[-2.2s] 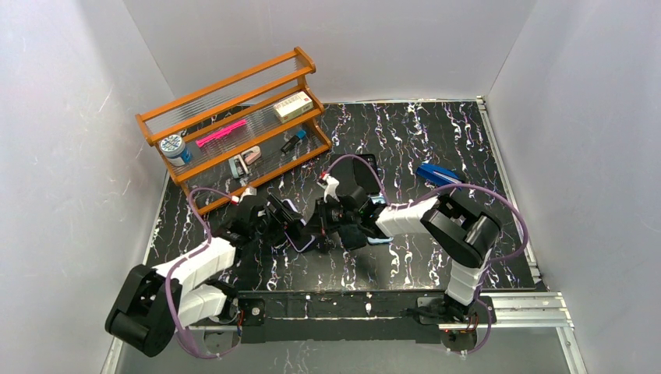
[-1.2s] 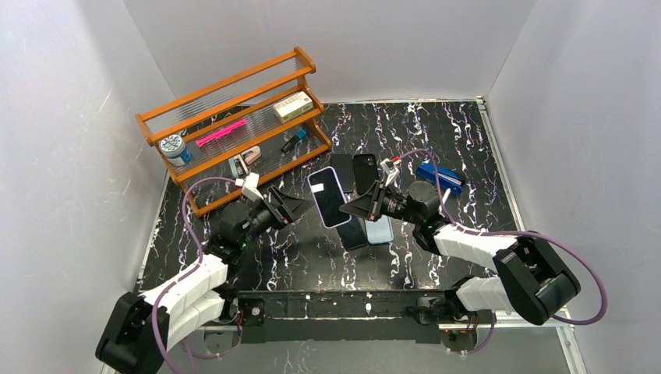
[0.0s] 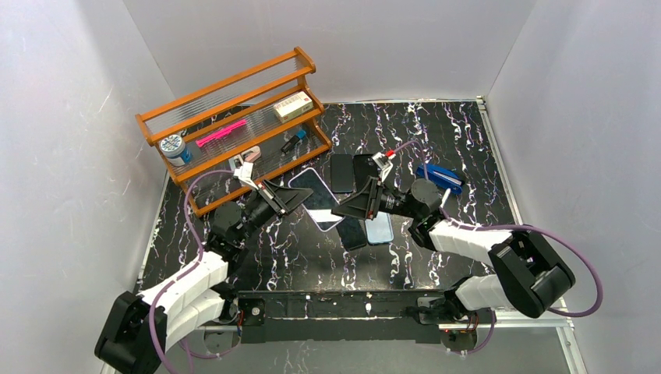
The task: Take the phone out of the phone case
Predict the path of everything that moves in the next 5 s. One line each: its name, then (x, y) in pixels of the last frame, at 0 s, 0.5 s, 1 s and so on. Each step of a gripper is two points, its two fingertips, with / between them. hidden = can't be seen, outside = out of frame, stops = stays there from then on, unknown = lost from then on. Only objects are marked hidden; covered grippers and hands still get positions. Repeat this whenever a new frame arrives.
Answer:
black smartphone: (317, 199) (312, 191) (311, 187) (311, 187) (310, 190) (310, 192) (316, 199) (318, 200) (318, 202) (320, 204) (322, 206)
lavender phone case: (317, 199) (312, 191) (311, 187) (311, 187) (310, 190) (310, 192) (316, 199) (318, 200) (318, 202) (320, 204) (322, 206)
robot's left gripper: (311, 189)/(311, 188) (304, 182)/(304, 181) (302, 179)/(302, 178) (303, 180)/(303, 179) (303, 182)/(303, 181) (302, 183)/(303, 182) (313, 188)/(314, 188) (315, 189)/(316, 189) (316, 191)/(317, 191) stops
robot's right gripper: (333, 209)/(333, 207) (325, 212)/(326, 209) (320, 217)/(321, 215) (321, 217)/(321, 216) (321, 217)/(321, 217) (340, 220)/(343, 207) (339, 227)/(339, 213) (338, 230)/(336, 223) (338, 230)/(336, 226) (336, 230)/(334, 226) (335, 232)/(335, 232)

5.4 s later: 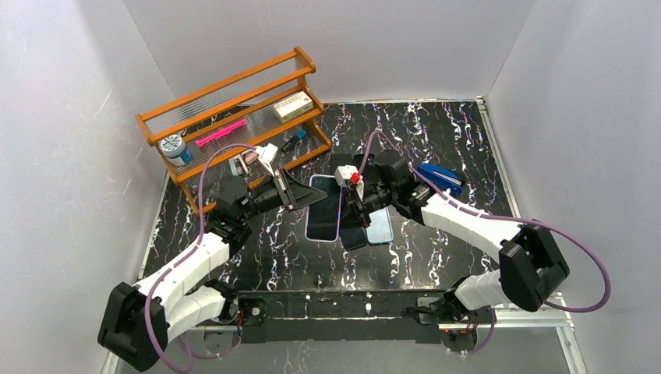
black smartphone: (323, 208) (321, 209) (320, 208) (319, 207) (319, 206) (317, 206) (316, 206) (316, 207) (315, 206) (313, 201) (311, 199)
lavender phone case: (323, 208) (321, 209) (320, 208) (319, 207) (319, 206) (317, 206) (316, 206) (316, 207) (315, 206) (313, 201) (311, 199)
robot's left gripper: (327, 195)/(328, 195) (323, 195)/(324, 195) (322, 192)/(323, 192) (322, 191)/(322, 191) (319, 191)/(319, 191) (318, 191)/(319, 190) (317, 191)/(317, 190) (317, 191)/(317, 191) (317, 190)/(318, 190) (315, 186)/(316, 186) (314, 183)/(314, 182)

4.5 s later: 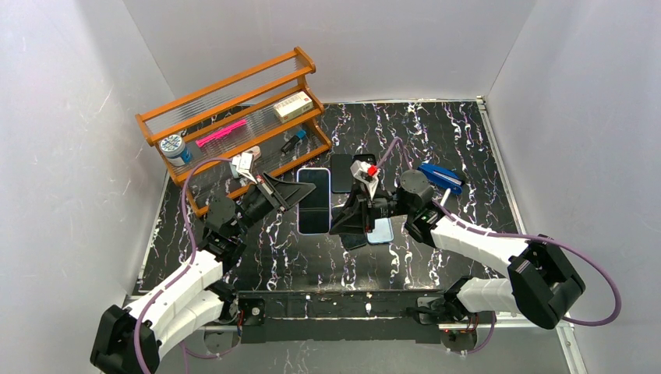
black smartphone: (313, 200) (311, 198) (315, 197) (320, 194) (324, 189) (330, 199) (333, 202) (330, 204) (338, 212) (345, 247) (328, 225)
lavender phone case: (313, 200) (311, 198) (315, 197) (320, 194) (324, 189) (331, 199) (337, 201) (337, 201) (338, 199) (350, 188) (388, 172)
robot's left gripper: (315, 186)/(316, 185) (314, 183)/(314, 182) (314, 181)/(314, 181) (321, 185)/(321, 184) (312, 200)/(321, 193) (306, 192)/(329, 195) (317, 205)/(340, 216) (322, 209)/(336, 217) (325, 216)/(327, 217) (327, 226)/(328, 227) (296, 213)/(297, 214)
robot's right gripper: (328, 229)/(327, 225) (323, 227)/(322, 223) (322, 217)/(321, 213) (322, 214)/(322, 213) (324, 204)/(324, 204) (331, 214)/(332, 215) (332, 215)/(333, 216) (333, 216)/(334, 216) (334, 215)/(335, 215) (345, 197)/(346, 198) (393, 185)/(394, 185)

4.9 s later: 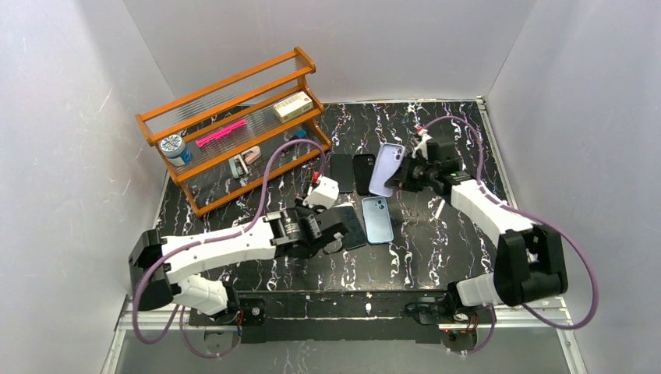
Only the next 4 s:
black smartphone: (330, 229) (319, 207) stops
lavender phone case: (386, 169) (398, 184) (400, 173) (401, 166) (400, 179) (400, 184) stops
robot's left gripper: (298, 215)/(300, 215) (305, 218)/(307, 218) (309, 217)/(316, 222) (311, 206)/(329, 216) (286, 199)/(314, 201) (258, 187)/(288, 182) (221, 183)/(255, 175) (163, 189)/(199, 173) (152, 202)/(186, 184)
robot's right gripper: (386, 184)/(387, 184) (399, 198)/(400, 198) (401, 199)/(402, 199) (407, 176)/(408, 176) (405, 192)/(406, 192) (396, 194)/(403, 195) (404, 182)/(427, 186) (456, 152)/(490, 157) (470, 170)/(504, 179)

